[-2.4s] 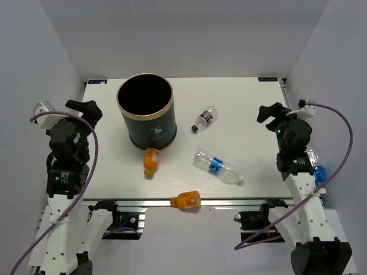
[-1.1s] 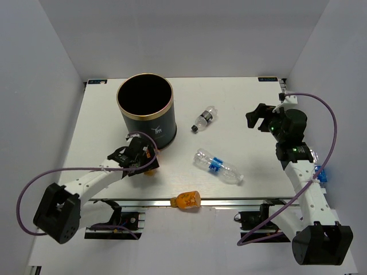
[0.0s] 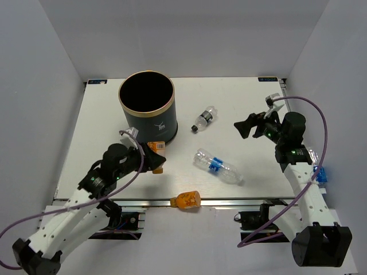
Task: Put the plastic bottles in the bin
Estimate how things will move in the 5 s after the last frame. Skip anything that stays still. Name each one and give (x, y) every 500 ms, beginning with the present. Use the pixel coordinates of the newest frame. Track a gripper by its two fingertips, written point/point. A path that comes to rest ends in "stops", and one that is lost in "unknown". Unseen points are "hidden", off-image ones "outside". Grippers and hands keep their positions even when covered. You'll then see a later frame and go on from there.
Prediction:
orange juice bottle: (157, 156) (154, 97) (139, 91) (151, 110) hidden hidden hidden hidden hidden hidden hidden
orange juice bottle: (187, 200) (187, 200) (187, 200) (187, 200) (187, 200) (187, 200) (187, 200) (187, 200) (187, 200) (185, 201) (183, 192)
clear bottle with blue label: (218, 166) (218, 167) (221, 162) (222, 156) (204, 90) (154, 66) (143, 97) (152, 103) stops
robot's left gripper: (155, 159)/(165, 158) (157, 92)/(169, 90) (130, 93)/(143, 86) (125, 94)/(143, 84) (130, 129)/(144, 121) (148, 175)/(160, 168) (152, 178)/(163, 171) (167, 180)/(181, 180) (176, 192)/(190, 202) (177, 186)/(191, 200) (184, 180)/(194, 190)
robot's right gripper: (235, 123)/(250, 117) (210, 154)/(217, 138) (212, 164)/(222, 152) (212, 157)/(219, 150) (194, 91)/(202, 80) (146, 66)/(148, 56) (142, 92)/(144, 81) (183, 86)/(187, 71) (203, 108)/(210, 93) (204, 117)/(209, 100) (205, 120)/(211, 103)

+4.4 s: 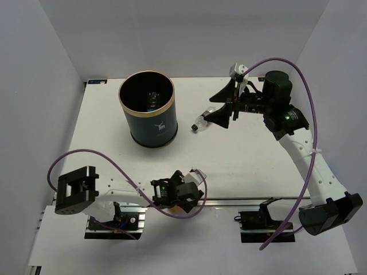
orange juice bottle: (185, 201) (184, 199) (170, 131) (151, 88) (141, 101) (143, 106) (144, 106) (144, 106) (144, 106) (144, 106) hidden
clear bottle with wide blue label: hidden hidden hidden (315, 170) (315, 170) (315, 170) (315, 170) (317, 172) (317, 173) (308, 138) (254, 103)
robot's left gripper: (177, 187)/(191, 201) (183, 183)/(193, 193) (174, 128)/(190, 132) (129, 64)/(145, 59) (124, 70)/(143, 64) (134, 72)/(155, 72) (144, 84)/(162, 87) (143, 85)/(161, 87) (139, 83)/(158, 85) (143, 84)/(161, 87) (185, 102)/(198, 116)
robot's right gripper: (204, 117)/(209, 100) (205, 121)/(210, 103) (206, 115)/(215, 100) (209, 106)/(223, 99) (240, 111)/(258, 111) (285, 133)/(304, 137) (301, 147)/(321, 148) (302, 154)/(322, 156) (303, 154)/(318, 156) (303, 121)/(318, 124) (256, 94)/(268, 89)

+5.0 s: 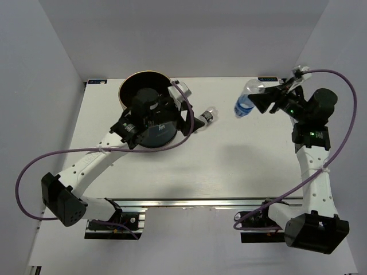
clear bottle with wide blue label: (248, 99) (215, 114) (202, 105) (175, 90) (147, 102) (141, 105) (140, 105) (140, 105) (140, 105) (140, 106) hidden
small clear bottle with black label: (205, 119) hidden (205, 119) (205, 119) (205, 119) (205, 119) (204, 118) (202, 104) (182, 81) (147, 94) (137, 99)
robot's left gripper: (192, 107)/(203, 122) (211, 119)/(220, 135) (212, 113)/(220, 124) (157, 70)/(172, 74) (130, 71)/(151, 69) (138, 77)/(158, 80) (143, 101)/(161, 106) (134, 103)/(153, 105) (110, 101)/(131, 93) (105, 102)/(125, 93) (104, 103)/(124, 94)
robot's right gripper: (248, 95)/(258, 89) (220, 103)/(223, 100) (217, 104)/(222, 98) (236, 90)/(245, 86) (219, 100)/(234, 99) (203, 116)/(219, 118) (199, 111)/(214, 117) (202, 113)/(211, 116) (173, 76)/(183, 69) (133, 86)/(144, 72) (153, 65)/(168, 53)

